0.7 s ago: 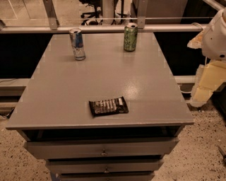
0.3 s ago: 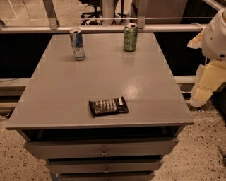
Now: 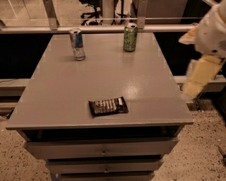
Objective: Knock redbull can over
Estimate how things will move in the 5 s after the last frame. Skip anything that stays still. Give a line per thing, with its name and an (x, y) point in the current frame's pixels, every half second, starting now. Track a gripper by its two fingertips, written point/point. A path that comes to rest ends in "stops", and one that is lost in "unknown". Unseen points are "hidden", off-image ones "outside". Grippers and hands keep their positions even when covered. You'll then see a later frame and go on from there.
blue and silver Red Bull can: (77, 45) (77, 45) (77, 45) (77, 45) (77, 45) (77, 45) (77, 45) (77, 44) (77, 44) (78, 43) (87, 43)
robot gripper with yellow fingers: (186, 98)/(180, 41) (153, 90)/(148, 42) (136, 86)/(134, 42) (125, 82)/(126, 41) (109, 75)/(114, 38) (98, 70)/(107, 36) (87, 64)/(97, 34) (78, 58)/(88, 33) (73, 51)/(81, 35) (70, 46)/(77, 36) (79, 46)/(86, 36)

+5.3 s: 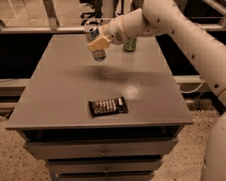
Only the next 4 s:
blue and silver Red Bull can: (95, 43) (108, 52) (115, 60) (113, 64) (111, 67) (110, 68) (108, 69) (107, 70) (107, 67)
robot gripper with yellow fingers: (89, 47)/(94, 36) (103, 58)/(107, 44) (111, 68)/(114, 52) (109, 72)/(112, 56) (106, 76)/(109, 60) (107, 79)/(110, 57) (108, 82)/(111, 54) (113, 82)/(115, 49) (126, 77)/(127, 41)

